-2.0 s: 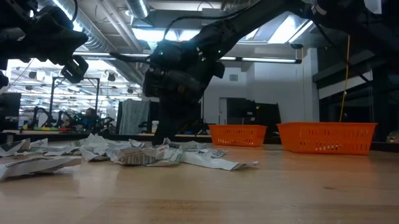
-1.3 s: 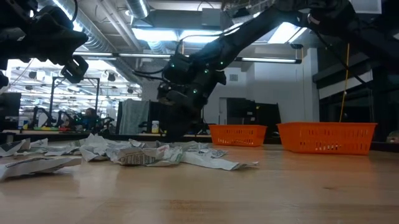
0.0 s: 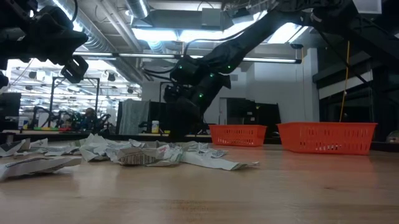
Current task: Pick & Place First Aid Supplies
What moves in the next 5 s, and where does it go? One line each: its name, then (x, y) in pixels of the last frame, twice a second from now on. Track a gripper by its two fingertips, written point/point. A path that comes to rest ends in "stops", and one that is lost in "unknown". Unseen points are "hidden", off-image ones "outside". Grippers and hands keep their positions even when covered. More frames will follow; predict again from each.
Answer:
small white paper scrap: hidden hidden hidden (171, 103) (186, 90) (211, 67) (249, 68) (278, 81) (304, 98) (328, 111) hidden
robot's right gripper: (165, 142)/(167, 142) (164, 141)/(164, 142) (165, 142)/(165, 142) (166, 111)/(166, 111) (185, 85)/(185, 85) (211, 67)/(211, 68) (245, 72)/(245, 72) (275, 81)/(275, 81) (312, 103)/(312, 103) (321, 110)/(321, 109) (318, 109)/(322, 108)

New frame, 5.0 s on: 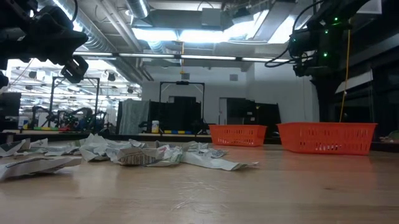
robot's right gripper: (318, 109)/(322, 108) (286, 92)/(292, 93) (259, 75)/(258, 80) (261, 74)/(250, 83) (276, 81)/(264, 102) (257, 73)/(249, 98) (226, 84)/(215, 94) (230, 127)/(208, 123) (239, 174)/(215, 161) (224, 173)/(208, 157) (221, 168)/(219, 164)

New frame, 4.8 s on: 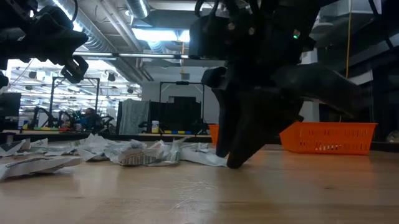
green-striped paper strip: (214, 157) (219, 156) (224, 138) (234, 113) (236, 107) (220, 112) (210, 105) (218, 104) (228, 112) (234, 125) hidden
robot's right gripper: (222, 170)/(214, 160) (225, 171)/(224, 171) (215, 132)/(215, 132) (217, 50)/(217, 50) (221, 85)/(221, 85) (207, 101)/(207, 101) (207, 86)/(207, 86) (216, 93)/(216, 93) (228, 101)/(228, 101) (228, 101)/(228, 102) (209, 90)/(211, 93)

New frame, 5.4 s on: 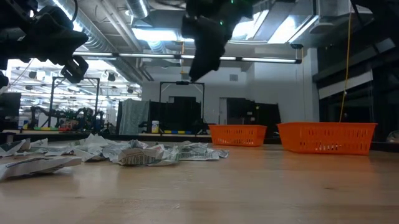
crumpled black-printed paper: (139, 157) (139, 157) (139, 157) (139, 157) (139, 157) (140, 157) (136, 144) (130, 73) (195, 35) (256, 31) hidden
crumpled green-printed paper: (165, 156) (165, 156) (165, 156) (165, 156) (165, 156) (165, 156) (173, 157) (178, 158) stops
robot's right gripper: (189, 74)/(190, 79) (165, 32)/(167, 45) (169, 15)/(160, 29) (142, 93)/(138, 92) (138, 148)/(134, 138) (133, 149)/(133, 143) (132, 151)/(132, 150) (124, 53)/(124, 53) (193, 19)/(193, 19) (261, 26)/(261, 26) (320, 73)/(320, 73)

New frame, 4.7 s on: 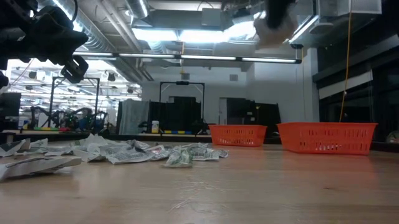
crumpled black-printed paper: (276, 31) hidden hidden (366, 82) (327, 118) (297, 146) (292, 154) stops
orange plastic basket: (327, 138) (327, 138) (327, 138) (327, 138) (327, 138) (327, 138) (327, 138) (325, 138) (308, 132) (299, 132) (294, 135)
robot's right gripper: (275, 40)/(275, 40) (358, 79)/(358, 79) outside outside (297, 131)/(297, 131) (282, 123)/(283, 127) (311, 99)/(305, 103) (314, 133)/(308, 130) (283, 115)/(283, 115) (251, 70)/(251, 71) (288, 96)/(285, 102)

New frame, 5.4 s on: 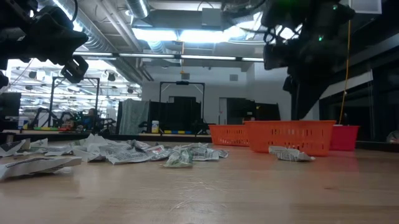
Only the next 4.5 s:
orange plastic basket: (289, 138) (282, 129) (250, 89) (251, 72) (259, 89) (264, 122) (269, 136) (269, 137) (269, 137) (265, 136)
robot's right gripper: (292, 125)/(289, 127) (291, 135)/(290, 135) (261, 83)/(261, 84) (269, 61)/(269, 61) (273, 76)/(272, 77) (291, 130)/(290, 129) (302, 111)/(283, 111) (267, 123)/(262, 123) (269, 151)/(264, 148) (263, 157)/(261, 155)

